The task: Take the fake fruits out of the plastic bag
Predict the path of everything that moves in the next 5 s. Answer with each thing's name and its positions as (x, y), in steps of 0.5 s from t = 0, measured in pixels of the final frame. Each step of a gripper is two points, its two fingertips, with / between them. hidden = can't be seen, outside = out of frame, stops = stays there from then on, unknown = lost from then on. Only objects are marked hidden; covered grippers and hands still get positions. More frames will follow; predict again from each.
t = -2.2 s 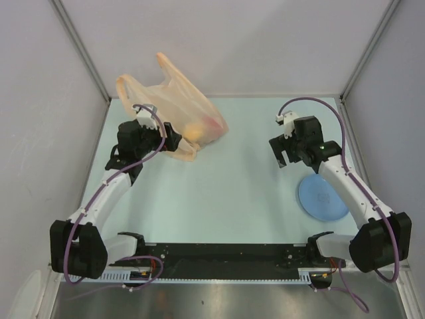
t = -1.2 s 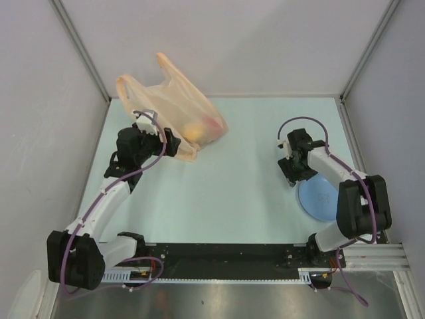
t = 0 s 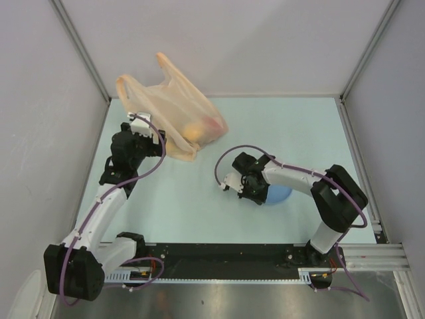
translucent peach plastic bag: (175, 112) (175, 112) (175, 112) (175, 112) (175, 113) (190, 98) (218, 114) (234, 127) (234, 128) (233, 130) (237, 130)
blue plate: (268, 184) (237, 201) (234, 203) stops
yellow banana: (170, 144) (170, 144) (170, 144) (170, 144) (170, 144) (173, 130) (208, 123) hidden hidden (224, 126) hidden
robot's left gripper: (141, 134)/(164, 138) (131, 135)/(155, 138) (108, 93)/(134, 92) (118, 85)/(135, 74) (137, 83)/(137, 83) (158, 52)/(158, 52) (190, 96)/(190, 96) (200, 120)/(200, 120) (198, 121)/(198, 121) (196, 130)/(196, 130) (198, 130)/(198, 130)
robot's right gripper: (260, 203)/(260, 203) (241, 225)/(241, 223) (234, 198)/(236, 177) (203, 96)/(219, 84) (188, 94)/(205, 84) (212, 74)/(212, 74) (253, 119)/(258, 117) (214, 142)/(225, 128) (222, 133)/(222, 133) (244, 147)/(247, 145) (214, 129)/(214, 129)

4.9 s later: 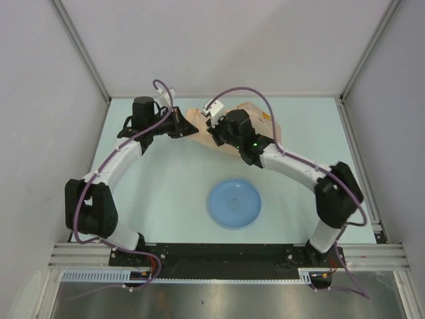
translucent peach plastic bag: (237, 129) (239, 134) (240, 136) (237, 140) (239, 138) (239, 138) (242, 135) (243, 134) (245, 134) stops
yellow banana: hidden (224, 133) (226, 138) hidden (227, 140) (227, 140) (226, 138) (226, 138) (227, 139) (228, 141) hidden
robot's left gripper: (198, 130)/(198, 130) (200, 131)/(200, 131) (204, 130)/(204, 130) (207, 131)/(207, 131) (208, 132)/(208, 132) (209, 132)/(209, 132) (210, 131)/(210, 131) (210, 131)/(210, 131) (211, 132)/(211, 132) (215, 133)/(215, 134) (221, 136)/(222, 136)
robot's right gripper: (209, 130)/(209, 130) (251, 133)/(251, 133) (243, 171)/(243, 171) (221, 140)/(222, 138) (246, 152)/(246, 152) (247, 157)/(256, 147) (247, 143)/(261, 134) (253, 141)/(271, 133) (259, 134)/(264, 132) (244, 136)/(247, 134) (259, 143)/(278, 133)

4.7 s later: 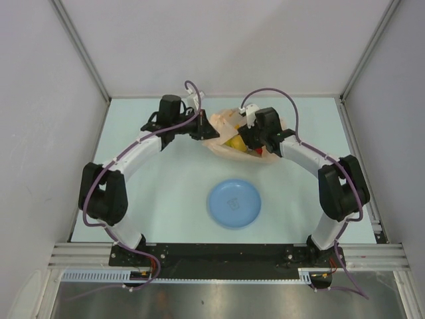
translucent peach plastic bag: (246, 134) (250, 135) (254, 136) (254, 134) (253, 132) (251, 138) (249, 144) (248, 145) (250, 145) stops
red dragon fruit with green leaves: (259, 147) (261, 146) (264, 146) (265, 140) (267, 136) (263, 150) (259, 163) stops
robot's left gripper: (219, 135)/(219, 135) (223, 133)/(223, 133) (226, 136)/(226, 136) (227, 137)/(227, 137) (227, 138)/(227, 138) (228, 136)/(228, 136) (230, 137)/(230, 137) (232, 140)/(232, 140) (228, 142)/(228, 142) (233, 142)/(233, 142) (236, 146)/(236, 146)
robot's right gripper: (246, 144)/(259, 136) (277, 147)/(297, 140) (254, 147)/(272, 135) (257, 144)/(275, 134) (265, 135)/(273, 130) (255, 131)/(266, 124) (248, 135)/(249, 135) (252, 146)/(261, 142) (273, 160)/(276, 158) (274, 161)/(286, 154) (258, 156)/(277, 154)

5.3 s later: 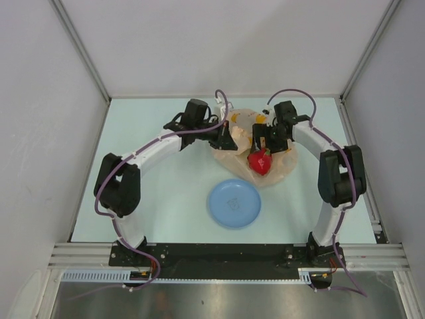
translucent peach plastic bag: (254, 146) (254, 146) (254, 146) (254, 146) (253, 146) (253, 142) (251, 144) (242, 148) (235, 155) (231, 160) (230, 159)
red dragon fruit with green leaves: (260, 161) (257, 162) (255, 163) (254, 163) (255, 164) (259, 163) (262, 165) (253, 168) (241, 179) (233, 188) (232, 189)
robot's left gripper: (237, 148)/(237, 148) (237, 148)/(237, 148) (238, 146)/(238, 146) (237, 147)/(237, 147) (239, 147)/(239, 147) (240, 142)/(240, 142) (242, 129)/(242, 129) (235, 127)/(235, 127) (233, 129)/(233, 129) (229, 128)/(229, 128) (227, 125)/(227, 125)
robot's right gripper: (251, 153)/(269, 152) (259, 144)/(261, 144) (252, 153)/(270, 151) (263, 151)/(269, 152) (261, 149)/(268, 151) (263, 145)/(263, 145) (253, 139)/(253, 139) (248, 144)/(248, 144) (229, 169)/(229, 169) (241, 173)/(248, 161) (242, 178)/(252, 165)

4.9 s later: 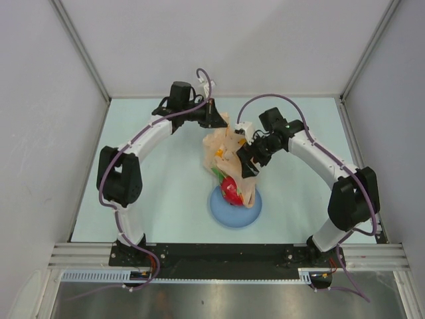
translucent peach plastic bag: (230, 159) (235, 152) (241, 141) (249, 136) (255, 136) (258, 135) (259, 134) (257, 133) (253, 132) (255, 129) (257, 128)
red dragon fruit with green leaves: (232, 189) (235, 188) (241, 187) stops
round yellow pear: hidden hidden hidden hidden hidden hidden hidden hidden (245, 135) (250, 135) (253, 188)
yellow banana: hidden hidden (236, 142) hidden (243, 135) (242, 136) (240, 137) (238, 137) (239, 138) (232, 138) (232, 138)
robot's left gripper: (227, 125)/(227, 125) (226, 125)/(226, 125) (222, 117)/(222, 117) (226, 58)/(226, 58) (237, 139)/(237, 139) (237, 138)/(237, 138) (228, 147)/(228, 147) (223, 149)/(223, 149) (222, 149)/(222, 149) (221, 137)/(221, 137) (224, 137)/(224, 137)
robot's right gripper: (243, 176)/(253, 163) (253, 166)/(253, 166) (272, 131)/(272, 131) (296, 73)/(296, 73) (285, 143)/(296, 140) (248, 131)/(249, 130) (251, 150)/(257, 148) (239, 140)/(255, 134) (240, 132)/(251, 129) (247, 139)/(256, 129) (257, 207)/(257, 191)

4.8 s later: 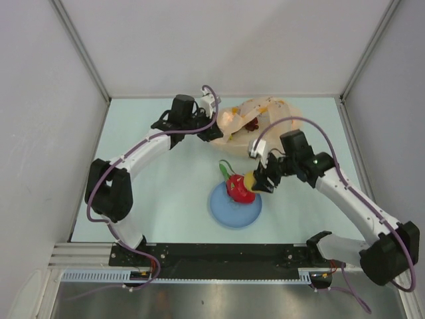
translucent peach plastic bag: (256, 128) (257, 129) (258, 129) (258, 129) (257, 126) (255, 127) (252, 133) (245, 132) (241, 132) (242, 137) (244, 137)
round yellow pear: (253, 181) (253, 197) (250, 209) (241, 212) (236, 213) stops
yellow banana: (232, 138) hidden hidden hidden hidden (228, 135) hidden hidden (222, 133) (225, 132) (238, 142)
dark red grapes: (252, 124) (252, 126) (252, 126) (252, 126) (247, 125) (241, 124) hidden hidden hidden (230, 132) (231, 133)
robot's left gripper: (223, 135)/(223, 135) (224, 139)/(224, 139) (223, 139)/(223, 139) (224, 138)/(224, 138) (224, 136)/(224, 136) (221, 142)/(221, 142) (211, 150)/(211, 150) (206, 143)/(206, 143) (210, 145)/(210, 145) stops
robot's right gripper: (252, 186)/(256, 172) (255, 209)/(253, 192) (254, 215)/(249, 200) (258, 223)/(249, 201) (247, 172)/(252, 151) (251, 130)/(255, 126) (247, 150)/(256, 145) (227, 140)/(237, 135) (220, 143)/(229, 140) (228, 143)/(231, 141) (251, 161)/(253, 156)

